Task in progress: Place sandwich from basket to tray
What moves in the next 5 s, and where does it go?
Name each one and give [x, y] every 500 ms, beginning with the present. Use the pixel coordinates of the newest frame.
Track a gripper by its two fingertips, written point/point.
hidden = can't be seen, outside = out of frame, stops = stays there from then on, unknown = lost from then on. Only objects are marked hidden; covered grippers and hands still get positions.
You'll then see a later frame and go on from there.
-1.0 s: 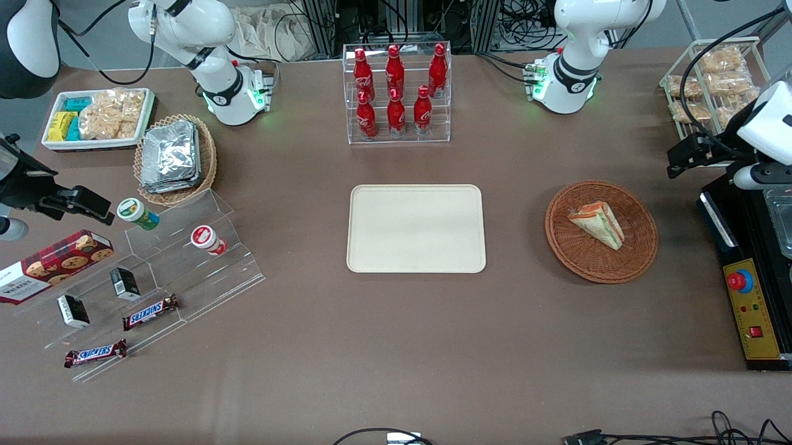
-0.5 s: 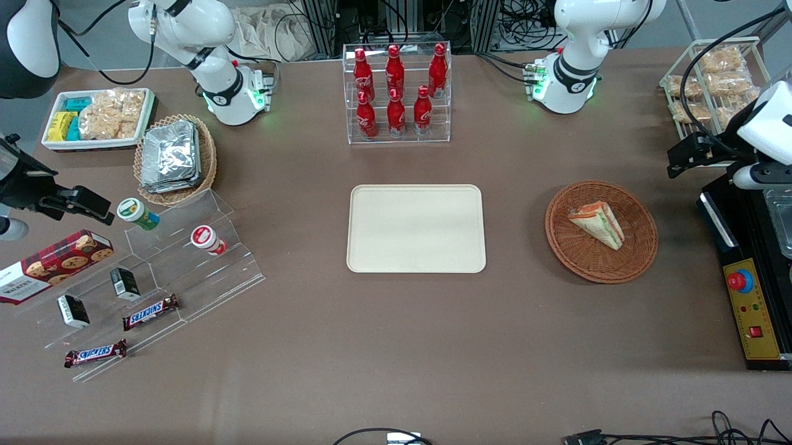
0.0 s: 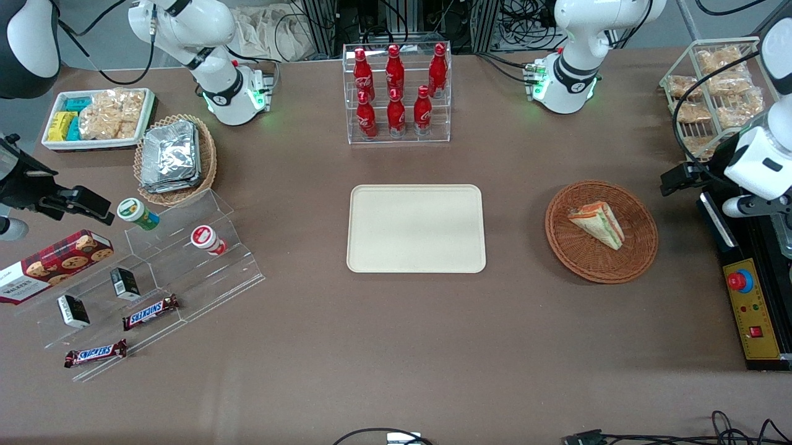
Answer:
triangular wrapped sandwich: [599, 224] [599, 224] [599, 224] [599, 224] [599, 224] [599, 224] [599, 224] [610, 225] [604, 225] [591, 225] [534, 221]
gripper: [665, 191]/[713, 186] [639, 203]/[677, 190] [623, 213]/[654, 197] [607, 220]/[633, 202] [597, 222]/[620, 203] [587, 225]/[608, 206] [589, 223]/[600, 213] [599, 219]/[606, 214] [625, 208]/[634, 206] [596, 208]/[604, 208] [533, 200]/[541, 201]

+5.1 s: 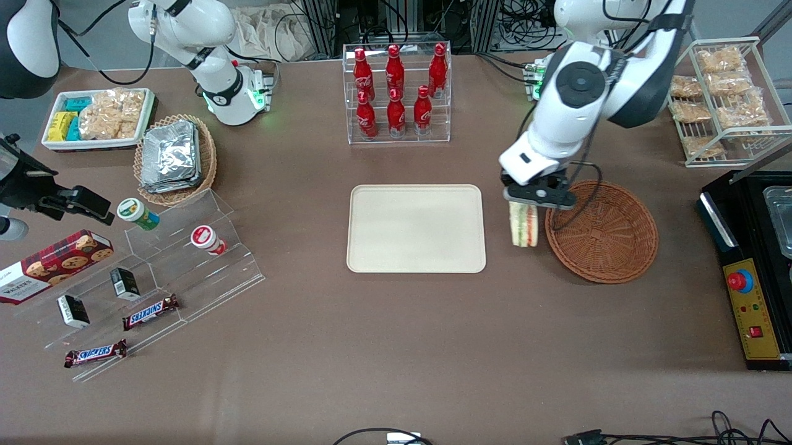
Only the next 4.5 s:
triangular wrapped sandwich: [523, 220] [474, 218] [458, 221] stops
gripper: [521, 199]/[529, 200] [472, 195]/[480, 197] [453, 205]/[460, 207] [453, 208]/[460, 209] [452, 209]/[462, 211] [440, 211]/[471, 215] [464, 234]/[500, 230] [510, 256]/[550, 242] [534, 263]/[574, 247] [566, 260]/[608, 246]

